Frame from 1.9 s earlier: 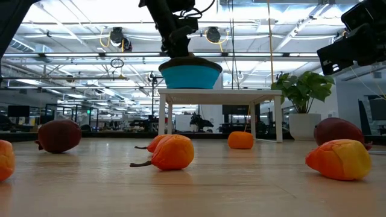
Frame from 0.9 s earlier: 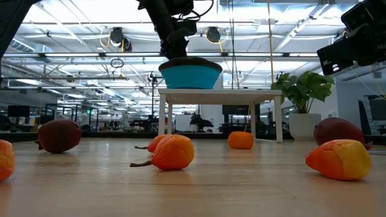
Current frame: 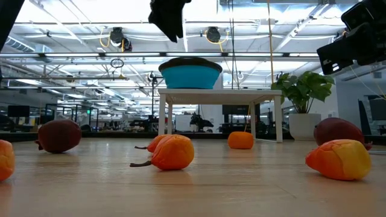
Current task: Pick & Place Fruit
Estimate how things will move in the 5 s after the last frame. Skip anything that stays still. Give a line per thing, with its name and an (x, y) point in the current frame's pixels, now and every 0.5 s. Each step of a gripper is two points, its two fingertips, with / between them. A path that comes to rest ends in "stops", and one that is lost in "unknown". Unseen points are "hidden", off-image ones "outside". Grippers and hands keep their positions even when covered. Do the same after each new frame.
robot's left gripper: (176, 42)/(181, 38) (172, 38)/(177, 34) (136, 63)/(137, 63) (80, 91)/(81, 91) (57, 77)/(57, 77) (60, 90)/(59, 89) (60, 101)/(54, 100) (68, 108)/(53, 108) (72, 125)/(52, 128) (81, 139)/(65, 143) (77, 147)/(54, 155)

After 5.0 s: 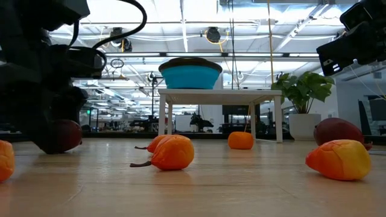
dark red pomegranate: (60, 136) (63, 136) hidden hidden hidden hidden hidden hidden (182, 28) (176, 48) (176, 54)
robot's left gripper: (77, 147)/(54, 155) (74, 148)/(62, 152) (131, 80)/(130, 71) outside outside outside outside (186, 4)/outside (188, 36)/(195, 34) (180, 54)/(185, 50) (179, 62)/(183, 59)

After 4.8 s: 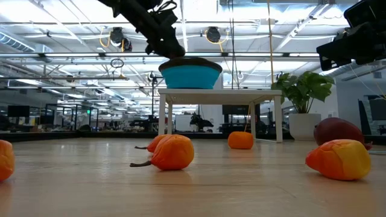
robot's left gripper: (179, 60)/(184, 56) (178, 69)/(181, 67) (178, 73)/(181, 70) (177, 73)/(181, 70) (169, 45)/(176, 41) (178, 30)/(179, 28) (182, 15)/(182, 15) (185, 8)/(185, 8) (188, 3)/(188, 3) (148, 18)/(148, 18) (108, 23)/(108, 23)
robot's right gripper: (319, 52)/(319, 52) (319, 52)/(319, 52) (319, 52)/(319, 52) (319, 52)/(319, 52) (316, 33)/(316, 33) (316, 18)/(316, 18) (316, 18)/(316, 18) (316, 18)/(316, 18) (325, 10)/(325, 10) (299, 26)/(299, 26) (261, 24)/(261, 24)

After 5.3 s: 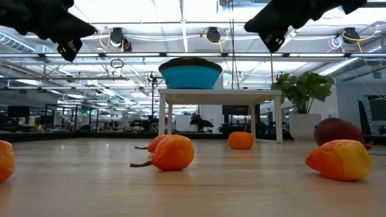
robot's left gripper: (95, 31)/(94, 30) (81, 39)/(80, 39) (79, 44)/(79, 44) (79, 44)/(79, 44) (79, 44)/(79, 43) (79, 44)/(79, 43) (77, 43)/(77, 43) (77, 43)/(77, 43) (76, 47)/(75, 46) stops
robot's right gripper: (246, 28)/(246, 28) (268, 49)/(268, 49) (304, 53)/(304, 53) (329, 48)/(314, 62) (348, 51)/(321, 74) (345, 53)/(326, 78) (338, 43)/(319, 78) (323, 58)/(307, 83) (323, 111)/(307, 119) (334, 127)/(316, 131) (344, 144)/(323, 145)

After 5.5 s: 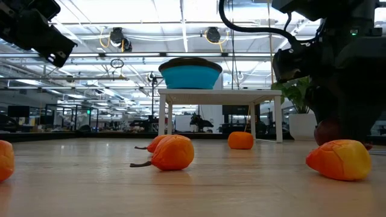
dark red pomegranate: (340, 135) (328, 134) (297, 116) (261, 90) hidden hidden hidden hidden (197, 31) (201, 43) (205, 54)
robot's left gripper: (74, 46)/(73, 46) (74, 46)/(74, 45) (71, 34)/(70, 34) (68, 42)/(67, 42) (68, 46)/(67, 45) (67, 49)/(67, 48) (69, 49)/(68, 49) (76, 53)/(75, 53) (75, 65)/(74, 65) (78, 66)/(78, 66) (79, 67)/(79, 66)
robot's right gripper: (348, 149)/(329, 148) (341, 148)/(330, 148) (295, 131)/(295, 137) (215, 47)/(222, 69) outside/(177, 13) outside outside (184, 3)/(184, 19) (185, 21)/(188, 32) (196, 44)/(200, 47) (197, 58)/(201, 60)

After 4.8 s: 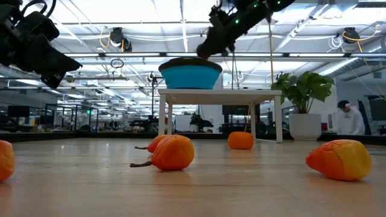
dark red pomegranate: (205, 51) (206, 59) hidden hidden hidden hidden hidden hidden hidden hidden hidden
robot's right gripper: (198, 52)/(202, 55) (198, 60)/(202, 63) (200, 63)/(204, 65) (200, 63)/(204, 65) (202, 65)/(205, 67) (201, 65)/(205, 67) (196, 41)/(200, 46) (202, 26)/(203, 28) (207, 6)/(207, 6) (265, 9)/(265, 9) outside

